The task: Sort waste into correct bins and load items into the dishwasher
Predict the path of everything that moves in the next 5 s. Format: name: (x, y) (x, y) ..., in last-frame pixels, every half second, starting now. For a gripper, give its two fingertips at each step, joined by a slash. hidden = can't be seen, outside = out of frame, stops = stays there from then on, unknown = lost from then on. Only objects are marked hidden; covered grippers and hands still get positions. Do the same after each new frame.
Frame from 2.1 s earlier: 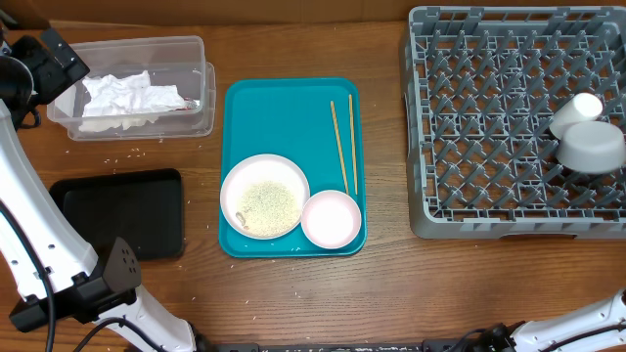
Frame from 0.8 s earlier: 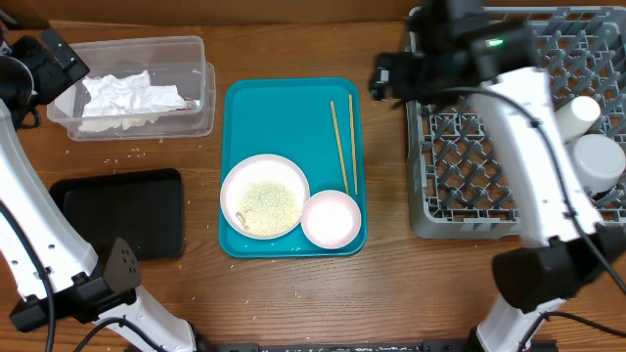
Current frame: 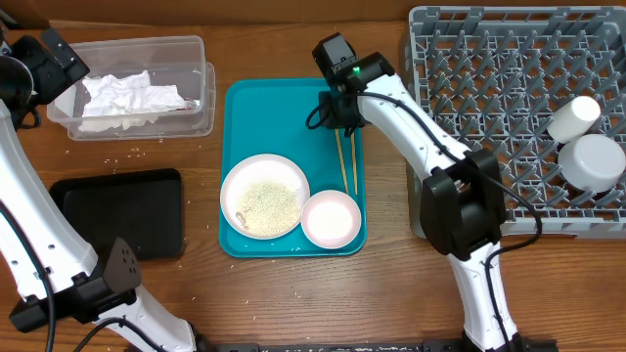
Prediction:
wooden chopstick: (339, 148) (339, 148) (339, 148) (359, 109) (444, 65) (430, 115) (433, 127) stops
wooden chopstick: (353, 144) (353, 144) (353, 144) (353, 144) (353, 144) (353, 144) (353, 144) (353, 144) (353, 144) (356, 136) (373, 99)
robot's right gripper: (335, 120)/(347, 120) (332, 134)/(343, 133) (338, 139)/(340, 139) (338, 123)/(338, 123) (444, 51)/(444, 51) (433, 82)/(449, 82) (400, 84)/(421, 87) (336, 84)/(355, 83) (341, 121)/(358, 120) (338, 136)/(355, 135) (348, 146)/(348, 146)

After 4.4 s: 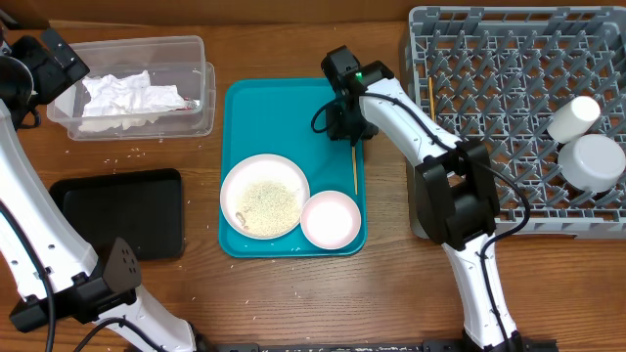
wooden chopstick: (353, 144) (370, 107) (386, 70) (436, 74) (436, 117) (433, 127) stops
small pink bowl: (331, 219) (331, 219) (331, 219) (331, 219) (331, 219) (331, 219) (331, 219) (331, 219) (331, 219) (331, 219) (324, 204)
robot's right gripper: (339, 135)/(356, 134) (347, 143)/(348, 143) (374, 68)/(374, 68) (450, 67)/(450, 67) (427, 81)/(450, 85) (390, 76)/(416, 81) (370, 155)/(403, 154) (293, 227)/(320, 208) (301, 240)/(321, 227) (303, 247)/(316, 239) (301, 229)/(301, 229)

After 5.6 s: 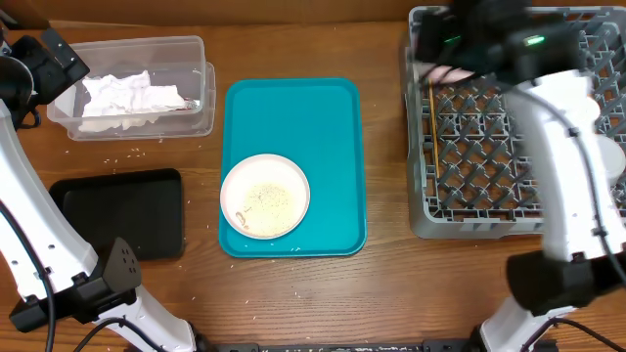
small pink bowl: (450, 53) (461, 53) (472, 53) (483, 54) (504, 88) (500, 91) (500, 91) hidden (500, 91) stops
robot's left gripper: (27, 106)/(78, 64) (27, 106)/(78, 64) (27, 106)/(78, 64) (27, 106)/(78, 64) (27, 106)/(78, 64) (28, 106)/(78, 64) (27, 106)/(78, 64) (27, 106)/(78, 64) (32, 104)/(81, 62) (185, 63)/(210, 43) (318, 158)/(354, 157)
robot's right gripper: (427, 41)/(427, 41) (508, 12)/(508, 12) (494, 9)/(494, 9) (500, 36)/(500, 38) (568, 53)/(568, 66) (541, 30)/(552, 47) (330, 103)/(373, 100) (357, 93)/(410, 96) (524, 57)/(576, 88) (552, 59)/(602, 94) (552, 59)/(602, 94)

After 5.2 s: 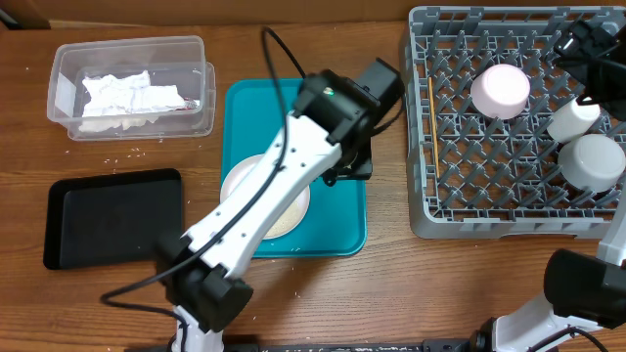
pink plate: (265, 197) (265, 197) (265, 197) (264, 197) (258, 194) (236, 180) (183, 169) (131, 178) (112, 184) (103, 184) (98, 183)
leftover rice: (268, 207) (268, 207) (268, 207) (267, 208) (266, 208) hidden (194, 184) (145, 194) (126, 206) (113, 216) (113, 230)
robot's left gripper: (319, 170)/(350, 168) (310, 185)/(335, 183) (296, 180)/(318, 177) (304, 188)/(310, 188) (305, 194)/(305, 194) (293, 180)/(293, 180) (224, 146)/(224, 146) (165, 145)/(165, 145) (134, 141)/(134, 141) (101, 139)/(101, 139) (80, 142)/(80, 141)

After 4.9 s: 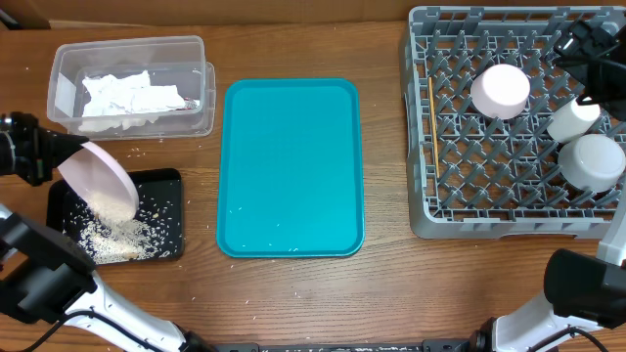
pink plate: (98, 182) (100, 194) (110, 181) (111, 173) (150, 173) (254, 160) (290, 159) (288, 180) stops
robot's left gripper: (85, 140)/(85, 140) (79, 158)/(79, 157) (80, 150)/(80, 150) (75, 144)/(75, 144) (141, 133)/(141, 133) (292, 144)/(292, 144) (334, 170)/(335, 170) (292, 161)/(325, 159) (121, 116)/(166, 77) (70, 142)/(109, 97) (71, 142)/(109, 97)
robot's right gripper: (552, 59)/(602, 94) (552, 59)/(602, 94) (552, 59)/(602, 94) (552, 59)/(602, 94) (552, 59)/(602, 94) (552, 59)/(602, 94) (527, 56)/(571, 92) (473, 56)/(517, 87) (379, 97)/(421, 113) (308, 175)/(342, 174) (308, 183)/(340, 182)

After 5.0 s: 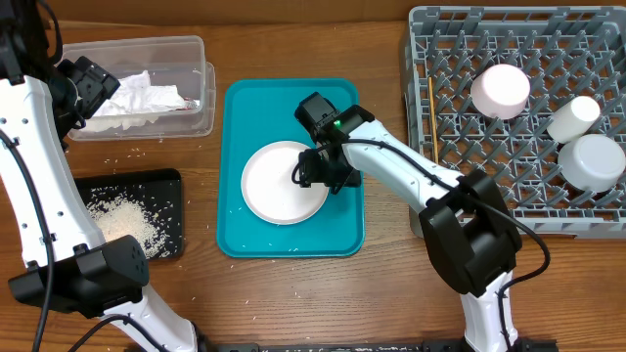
pink plate: (285, 182) (285, 182) (281, 189) (386, 73) (458, 27) (472, 46) (463, 62) (467, 65) stops
robot's right gripper: (308, 183)/(340, 182) (314, 186)/(332, 186) (325, 190)/(325, 190) (406, 80)/(406, 80) (527, 40)/(527, 40) (523, 58)/(523, 58) (480, 51)/(506, 59) (463, 32)/(520, 52) (481, 85)/(550, 104) (489, 221)/(555, 234) (484, 234)/(550, 238)

